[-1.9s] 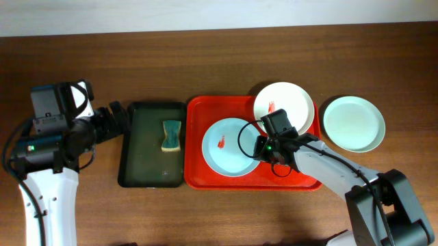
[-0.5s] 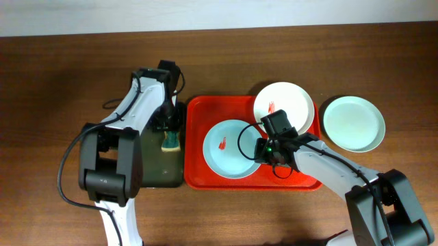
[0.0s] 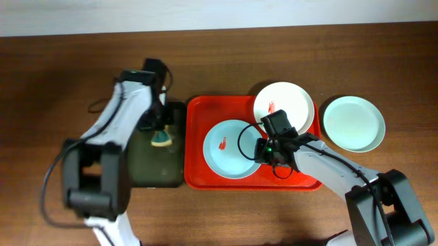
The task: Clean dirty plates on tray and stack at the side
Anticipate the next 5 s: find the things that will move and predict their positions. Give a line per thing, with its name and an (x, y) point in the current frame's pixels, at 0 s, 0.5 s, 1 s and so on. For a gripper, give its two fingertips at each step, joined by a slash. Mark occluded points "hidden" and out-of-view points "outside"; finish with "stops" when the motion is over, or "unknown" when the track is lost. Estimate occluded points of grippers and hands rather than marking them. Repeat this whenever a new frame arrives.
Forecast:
green and yellow sponge: (162, 135) (159, 149) (159, 149) (159, 146) (160, 136) (180, 136) (206, 146) (211, 145) (216, 139) (214, 143) (212, 148)
light blue plate: (233, 149) (233, 150) (233, 150) (231, 153) (228, 155) stops
robot's left gripper: (161, 129)/(161, 129) (156, 146)/(164, 146) (157, 144)/(163, 144) (160, 139)/(160, 139) (156, 135)/(156, 135) (196, 129)/(196, 129) (209, 142)/(209, 142) (214, 144)/(214, 144) (216, 134)/(216, 134) (209, 140)/(209, 140) (208, 148)/(208, 148)
robot's right gripper: (261, 156)/(262, 156) (257, 157)/(263, 158) (256, 157)/(263, 158) (259, 161)/(260, 161) (258, 157)/(258, 157) (254, 159)/(254, 159) (255, 159)/(255, 159) (256, 159)/(256, 159) (255, 158)/(257, 159) (255, 157)/(255, 157) (253, 157)/(253, 157)

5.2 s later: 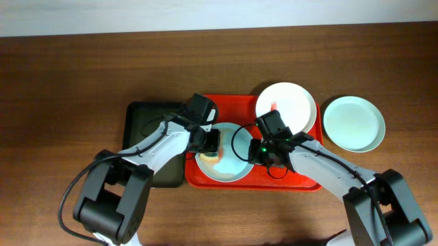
green and yellow sponge: (211, 150) (204, 140) (210, 149) (224, 154) (210, 143) (211, 150) (171, 137) stops
robot's left gripper: (213, 147)/(213, 147) (207, 135)/(207, 135) (211, 146)/(211, 146) (228, 152)/(228, 152) (211, 137)/(211, 137) (226, 154)/(226, 154) (168, 130)/(168, 130) (172, 137)/(172, 137) (150, 123)/(163, 121) (120, 122)/(154, 112) (120, 122)/(154, 112)
robot's right gripper: (254, 157)/(254, 157) (253, 157)/(253, 157) (253, 157)/(253, 157) (253, 157)/(253, 157) (252, 157)/(252, 157) (252, 157)/(252, 157) (251, 156)/(254, 157) (245, 156)/(261, 159) (236, 157)/(248, 156) (192, 193)/(196, 184) (196, 194)/(198, 186)

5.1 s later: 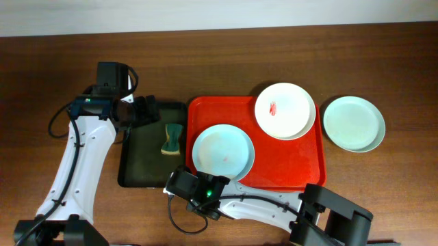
light blue plate: (223, 153) (222, 155) (222, 156) (220, 156) (220, 156) (220, 154) (212, 147) (189, 136) (162, 135) (150, 140) (149, 140)
robot's left gripper: (120, 122)/(154, 112) (120, 122)/(154, 112) (112, 118)/(146, 108) (85, 137)/(116, 118) stops
robot's right gripper: (196, 192)/(198, 188) (192, 198)/(196, 186) (247, 146)/(261, 146) (251, 150)/(252, 150) (250, 150)/(254, 149) (247, 150)/(254, 150) (248, 142)/(248, 142) (220, 133)/(220, 133) (189, 124)/(189, 124) (164, 136)/(164, 136) (156, 134)/(156, 134)

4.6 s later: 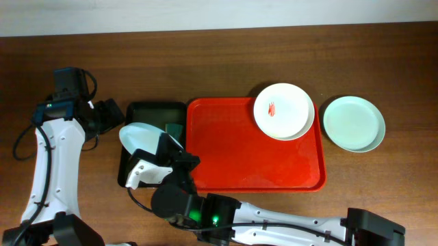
light blue plate: (151, 141) (148, 140) (162, 135) (233, 115) (340, 116) (354, 123) stops
white plate: (284, 111) (284, 111) (284, 111) (284, 111) (284, 111) (284, 111) (284, 111) (284, 111) (283, 112) (279, 115) (240, 146)
robot's right gripper: (164, 135)/(164, 135) (155, 133)/(155, 133) (170, 118)/(170, 118) (255, 99)/(255, 99) (387, 137)/(388, 138) (363, 127)/(378, 140) (307, 99)/(321, 102) (308, 113)/(317, 114) (309, 117)/(314, 118) (304, 123)/(305, 123) (269, 150)/(270, 150)

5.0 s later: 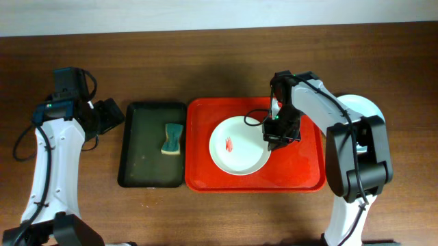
green and yellow sponge: (172, 139) (172, 139) (172, 139) (172, 139) (172, 139) (172, 139) (172, 139) (172, 140) (168, 143) (163, 146) (161, 147)
robot's left gripper: (85, 137)/(116, 118) (85, 137)/(116, 118) (85, 137)/(116, 118) (85, 137)/(116, 118) (140, 143)/(170, 138) (147, 147)/(177, 144) (163, 135)/(173, 135) (168, 140)/(176, 140) (171, 141)/(171, 141) (162, 145)/(162, 145) (161, 144)/(161, 144)
robot's right gripper: (269, 150)/(270, 150) (272, 145)/(273, 145) (267, 146)/(274, 147) (273, 131)/(286, 133) (262, 139)/(292, 146) (265, 142)/(276, 144) (262, 142)/(274, 144) (262, 142)/(274, 143) (260, 148)/(276, 150) (266, 148)/(266, 148) (265, 145)/(266, 145)

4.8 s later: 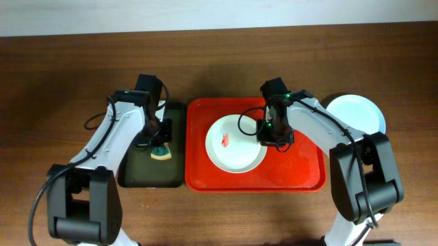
green and yellow sponge: (161, 148) (161, 147) (173, 143) (202, 134) (208, 138) (218, 143) (215, 144) (206, 144) (207, 146) (208, 147) (214, 151)
white plate: (236, 143) (233, 144) (229, 145) (227, 145) (227, 145) (227, 146) (224, 148) (222, 150) stops
robot's left gripper: (161, 144)/(161, 144) (162, 143)/(162, 143) (161, 143)/(161, 143) (204, 128)/(204, 128) (214, 134)/(214, 134) (226, 144)/(226, 144) (212, 132)/(212, 132) (208, 141)/(208, 141) (219, 141)/(219, 141) (212, 143)/(212, 143) (212, 149)/(212, 149)
robot's right gripper: (262, 144)/(268, 145) (264, 146)/(264, 146) (259, 147)/(260, 147) (255, 149)/(255, 149) (255, 149)/(255, 149) (255, 149)/(255, 149) (254, 150)/(254, 150) (251, 152)/(251, 152) stops

